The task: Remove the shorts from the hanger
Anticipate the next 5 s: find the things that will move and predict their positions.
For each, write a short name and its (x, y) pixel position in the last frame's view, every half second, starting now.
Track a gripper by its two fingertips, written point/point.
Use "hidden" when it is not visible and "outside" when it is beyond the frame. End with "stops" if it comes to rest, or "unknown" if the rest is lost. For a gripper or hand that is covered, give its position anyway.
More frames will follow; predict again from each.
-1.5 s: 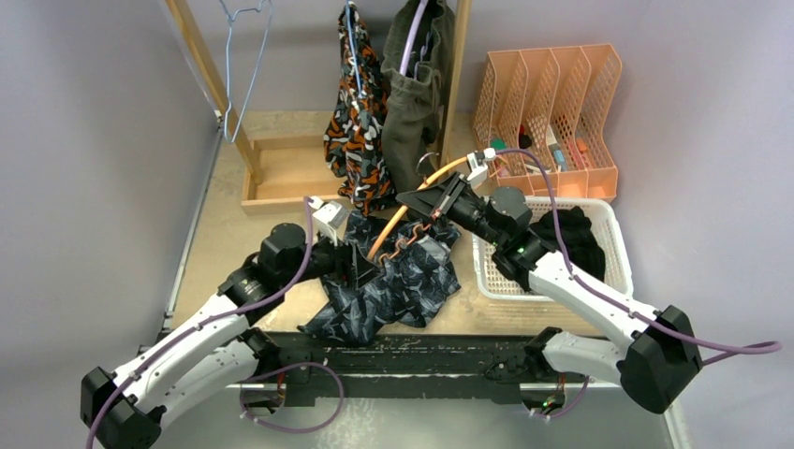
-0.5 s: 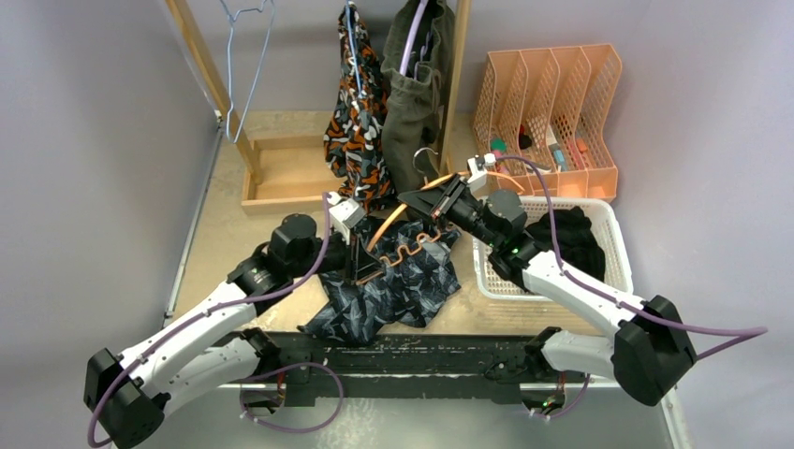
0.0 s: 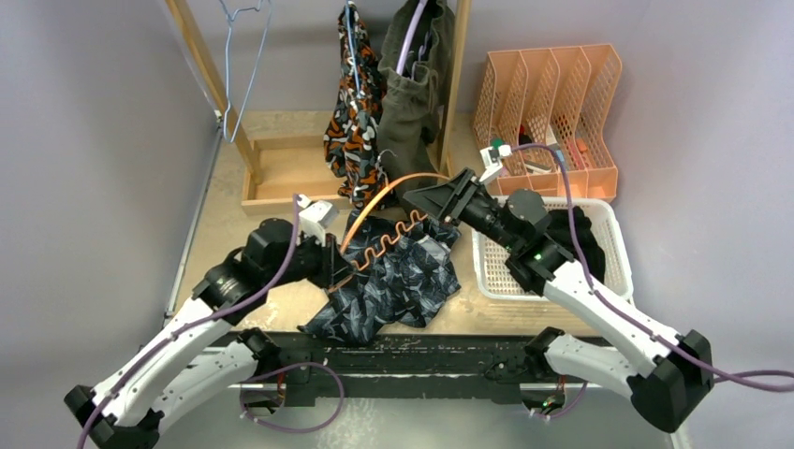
orange hanger: (386, 226) (352, 232) (319, 239) (294, 243) (282, 217) (283, 165) (284, 113) (288, 73) (286, 45) (277, 35) (276, 35)
robot's left gripper: (353, 267)/(356, 268) (322, 286)/(325, 287) (286, 300)/(289, 301) (268, 301)/(272, 301) (265, 279)/(269, 278) (270, 223)/(274, 223) (266, 185)/(271, 185) (272, 134)/(277, 135) (276, 109)/(281, 109) (277, 103)/(282, 104) (270, 102)/(275, 102)
robot's right gripper: (406, 194)/(411, 197) (436, 187)/(445, 192) (436, 188)/(446, 193) (437, 194)/(447, 199) (438, 195)/(448, 200) (436, 197)/(448, 203) (430, 197)/(450, 203) (427, 198)/(448, 203) (428, 198)/(450, 202) stops

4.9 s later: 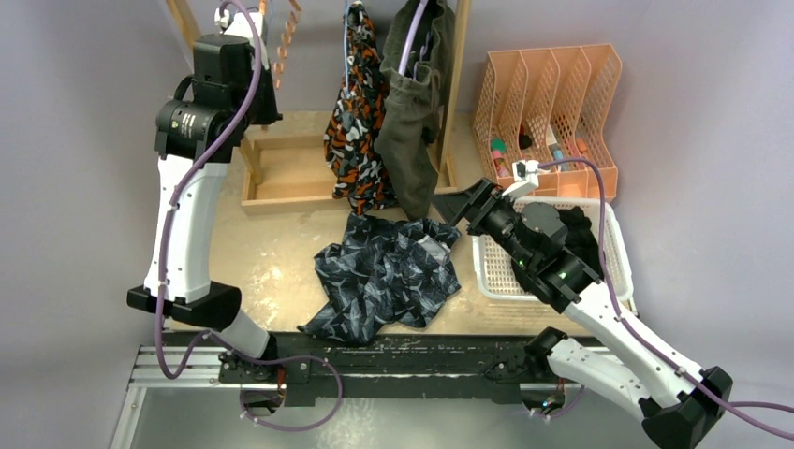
orange hanger: (275, 35) (277, 40) (278, 46) (279, 51) stops
dark grey patterned shorts: (383, 279) (383, 279) (383, 279) (383, 279) (383, 279) (383, 279) (380, 276) (379, 273) (385, 273) (392, 273) (404, 263)
robot's left gripper: (267, 101)/(272, 101) (272, 112)/(277, 112) (251, 109)/(264, 108) (243, 147)/(261, 144) (250, 224)/(270, 217) (245, 237)/(266, 224) (232, 234)/(254, 220) (233, 231)/(257, 218) (237, 234)/(261, 222) (230, 236)/(255, 222) (230, 238)/(255, 222)
robot's right gripper: (432, 196)/(454, 201) (433, 195)/(454, 200) (433, 195)/(455, 200) (431, 197)/(454, 202) (414, 234)/(441, 236) (385, 262)/(419, 254) (374, 272)/(406, 262) (403, 267)/(407, 266) (372, 267)/(405, 256) (393, 266)/(400, 264) (398, 249)/(398, 248)

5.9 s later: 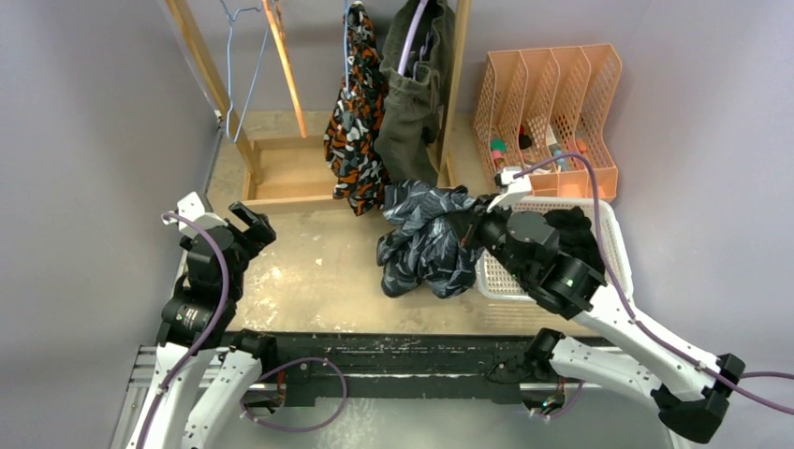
dark grey patterned shorts: (429, 238) (487, 222) (512, 222) (535, 216) (539, 226) (535, 239) (535, 244) (537, 246) stops
robot's right gripper: (449, 210)/(449, 210) (514, 185)/(514, 185) (533, 196)/(534, 196) (566, 182)/(567, 182) (593, 185)/(594, 186) (539, 236)/(540, 236) (582, 231)/(582, 232) (569, 245)/(570, 246) (567, 241)/(575, 263) (588, 203)/(604, 228) (547, 201)/(566, 215)

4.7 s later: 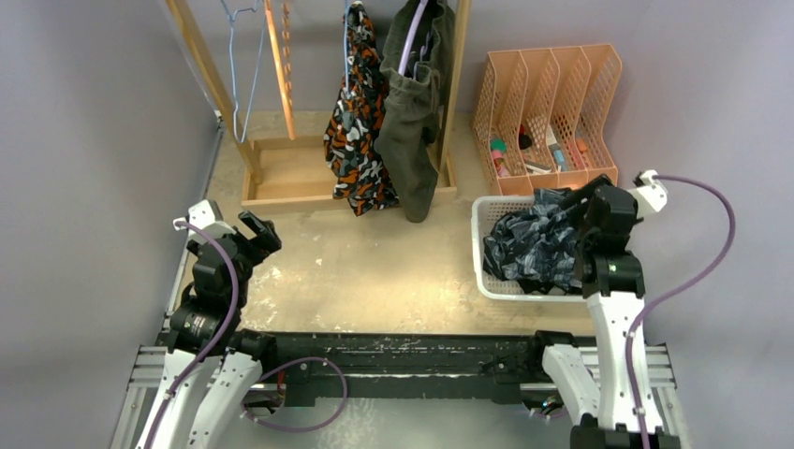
dark grey patterned shorts: (540, 244) (543, 249) (546, 253) (547, 256) (548, 256) (548, 258) (549, 259) (548, 263) (532, 262) (519, 261) (519, 258)
white plastic basket: (551, 249) (555, 251) (559, 253) (561, 254) (561, 254) (561, 254) (561, 255) (561, 257) (543, 254) (529, 253) (531, 254)
robot's left gripper: (236, 239)/(269, 222) (236, 239)/(268, 222) (225, 242)/(257, 224) (226, 242)/(257, 224) (226, 242)/(257, 224) (227, 242)/(259, 224) (227, 242)/(259, 224) (228, 242)/(259, 224) (228, 242)/(259, 224) (228, 242)/(259, 224) (255, 213)/(287, 204)
robot's right gripper: (574, 192)/(594, 213) (542, 206)/(561, 218) (561, 225)/(580, 246) (559, 209)/(583, 229) (580, 194)/(603, 217) (549, 206)/(570, 223) (534, 229)/(557, 246) (522, 223)/(546, 236) (478, 229)/(503, 236) (489, 224)/(516, 235) (513, 224)/(533, 243)

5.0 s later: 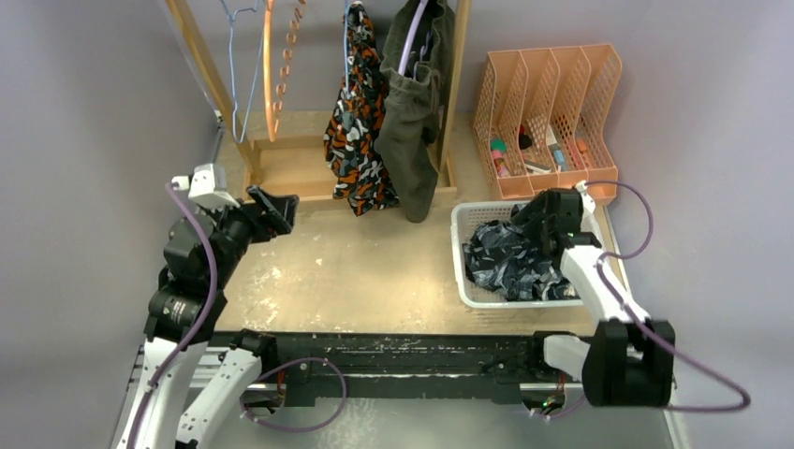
orange camouflage shorts: (360, 122) (360, 122) (360, 122) (360, 122) (362, 122) (361, 121) (352, 122) (333, 139) (316, 174) (280, 177) (298, 228)
light blue wire hanger: (349, 43) (349, 43) (349, 43) (347, 43) (349, 42) (343, 42) (324, 46) (292, 63) (267, 96) (198, 107) (289, 149)
robot's left gripper: (264, 201)/(295, 196) (301, 126)/(326, 122) (330, 99)/(361, 96) (338, 102)/(354, 102) (348, 100)/(351, 100) (342, 95)/(346, 95) (326, 99)/(330, 99) (286, 140)/(290, 140) (276, 176)/(279, 176) (214, 204)/(218, 205) (272, 227)/(276, 228)
robot's right gripper: (516, 218)/(536, 238) (531, 184)/(556, 202) (525, 186)/(551, 202) (522, 189)/(548, 205) (519, 193)/(545, 208) (516, 194)/(542, 208) (511, 194)/(538, 207) (507, 194)/(532, 206) (500, 197)/(524, 209) (495, 197)/(517, 209) (493, 199)/(515, 210)

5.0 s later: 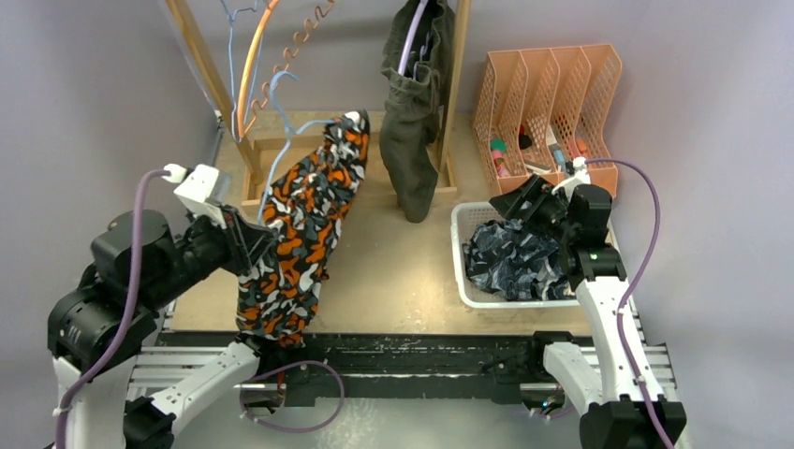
orange camouflage shorts: (299, 232) (317, 248) (349, 252) (361, 255) (362, 256) (362, 256) (358, 256) (357, 257) (357, 258) (357, 257) (347, 253)
light blue wire hanger: (296, 153) (343, 187) (386, 200) (404, 206) (404, 208) (402, 208) (400, 210) (398, 212) (396, 211) (393, 208) (384, 194)
robot's left gripper: (275, 229)/(278, 230) (305, 252)/(307, 254) (337, 262)/(338, 264) (355, 248)/(357, 250) (350, 254)/(351, 256) (349, 255)/(351, 258) (342, 244)/(349, 253) (354, 219)/(369, 235) (369, 213)/(378, 223) (373, 223)/(374, 224) (359, 216)/(360, 217)
robot's right gripper: (493, 199)/(514, 210) (486, 205)/(507, 216) (474, 208)/(493, 213) (448, 206)/(471, 202) (431, 194)/(452, 179) (415, 205)/(425, 189) (417, 215)/(417, 215) (416, 214)/(416, 214) (413, 216)/(413, 216) (411, 211)/(411, 211) (425, 198)/(437, 190)

